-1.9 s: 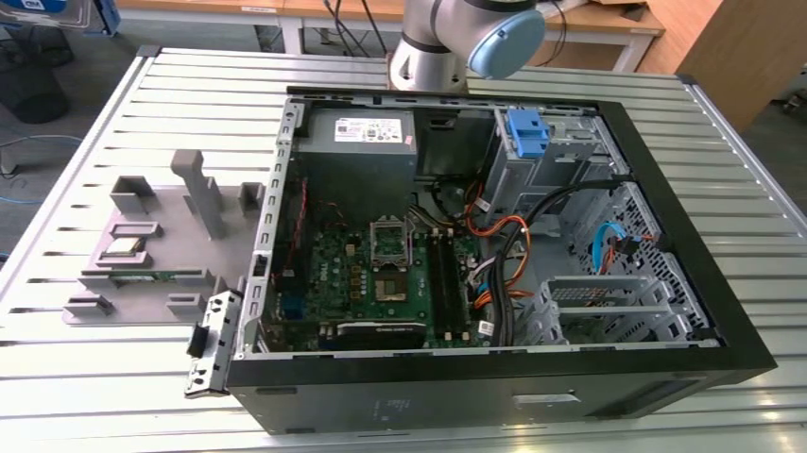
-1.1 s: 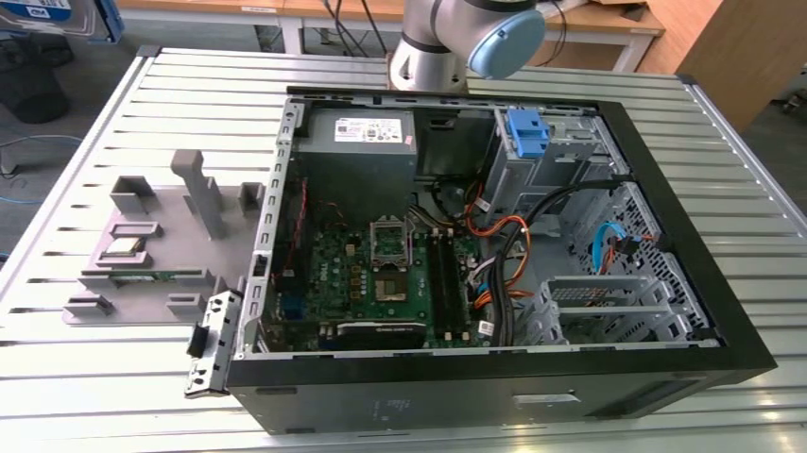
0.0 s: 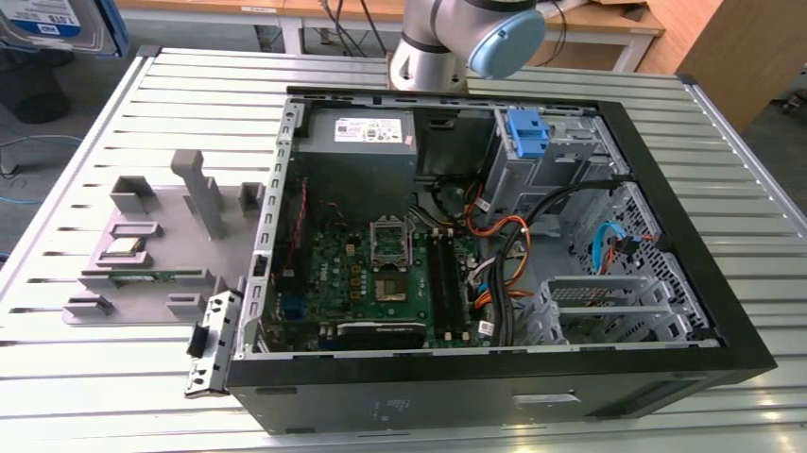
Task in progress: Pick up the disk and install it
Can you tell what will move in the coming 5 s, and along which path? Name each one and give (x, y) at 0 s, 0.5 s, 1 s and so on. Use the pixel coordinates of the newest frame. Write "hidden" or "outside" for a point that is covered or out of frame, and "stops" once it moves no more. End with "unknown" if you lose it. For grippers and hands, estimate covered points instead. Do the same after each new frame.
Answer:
hard disk in blue caddy: (61, 25) (61, 26) (64, 26) (68, 26) (75, 27) (81, 27) (88, 27) (93, 28) stops

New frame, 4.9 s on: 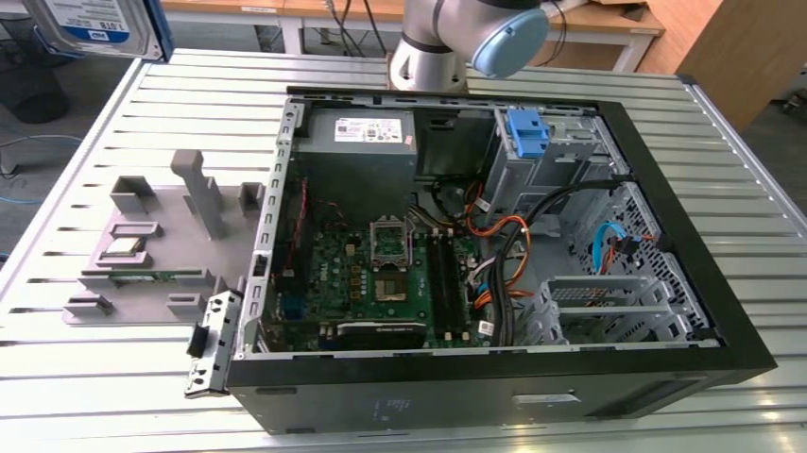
hard disk in blue caddy: (97, 28) (103, 29) (109, 29) (113, 29) (119, 29) (125, 29) (131, 29) (139, 29) (147, 29) (154, 29) (164, 29)

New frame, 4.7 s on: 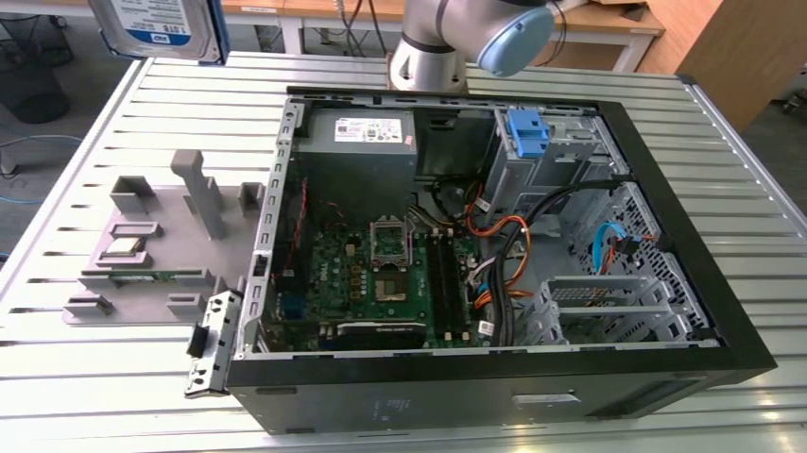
hard disk in blue caddy: (158, 29) (168, 29) (178, 30) (188, 30) (198, 30) (205, 30) (212, 30) (219, 30) (228, 31) (239, 31) (256, 31)

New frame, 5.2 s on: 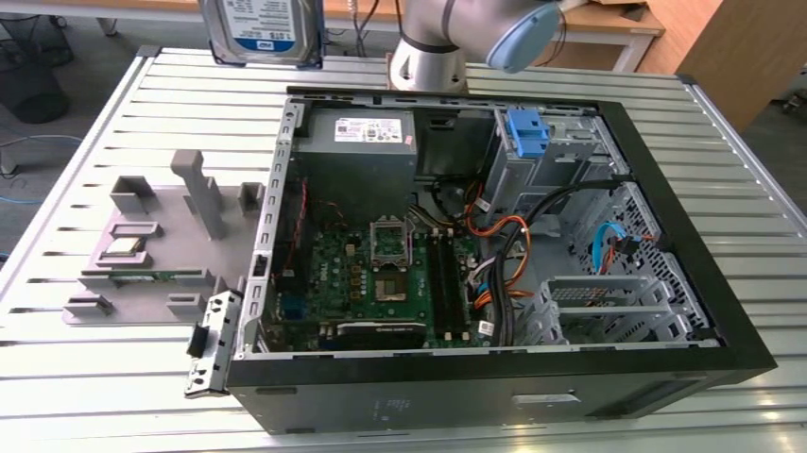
hard disk in blue caddy: (262, 31) (287, 32) (308, 33) (328, 33) (349, 33) (371, 33) (393, 34) (413, 34) (431, 35) (447, 35) (460, 35)

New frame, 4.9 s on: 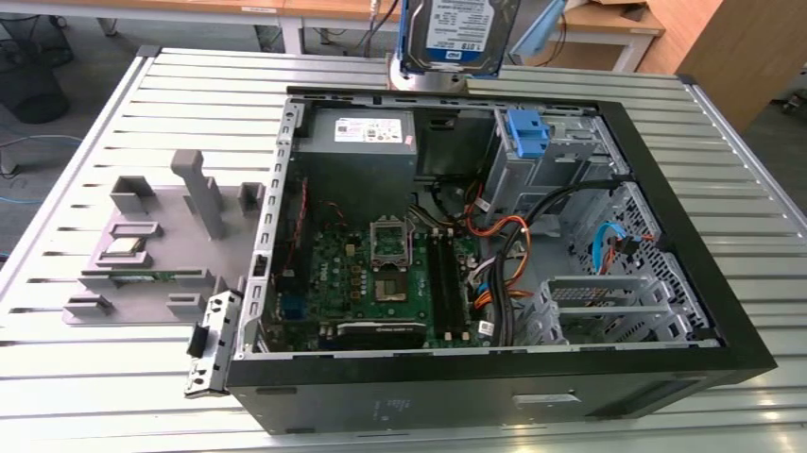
hard disk in blue caddy: (459, 35) (464, 36) (467, 37) (468, 38) (468, 38) (469, 39) (471, 41) (473, 43) (474, 45) (476, 47) (478, 51)

